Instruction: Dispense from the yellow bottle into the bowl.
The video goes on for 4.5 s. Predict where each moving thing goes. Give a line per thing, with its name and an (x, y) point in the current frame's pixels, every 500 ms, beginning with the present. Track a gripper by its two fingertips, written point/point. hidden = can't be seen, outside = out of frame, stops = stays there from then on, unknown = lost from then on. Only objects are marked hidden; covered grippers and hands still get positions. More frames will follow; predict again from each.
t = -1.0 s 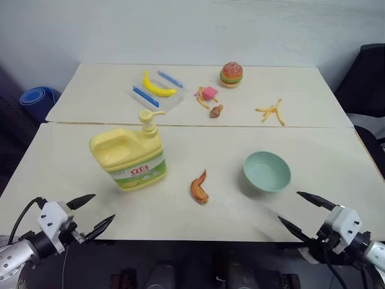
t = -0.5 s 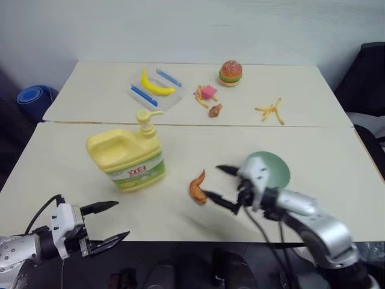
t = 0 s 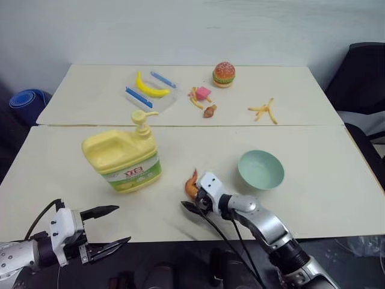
toy chicken wing: (193, 187) (252, 186) (311, 185) (313, 187) (313, 187) hidden hidden hidden hidden hidden
green bowl: (263, 171) (263, 171) (263, 171) (263, 171) (263, 168) (211, 137) (184, 117) (181, 120) (178, 124) (186, 128)
left gripper: (120, 207)/(131, 237) (133, 198)/(144, 228) (147, 190)/(157, 220) (140, 185)/(152, 214) (135, 186)/(149, 214) (113, 101)/(124, 113) (142, 96)/(144, 100) (142, 98)/(145, 101) (142, 100)/(145, 103) (135, 96)/(137, 99)
right gripper: (180, 202)/(194, 184) (239, 196)/(252, 183) (297, 190)/(310, 181) (265, 188)/(277, 166) (240, 184)/(246, 175) (203, 160)/(206, 154) (179, 140)/(182, 132) (177, 143)/(180, 135) (175, 147)/(177, 139) (182, 150)/(185, 142)

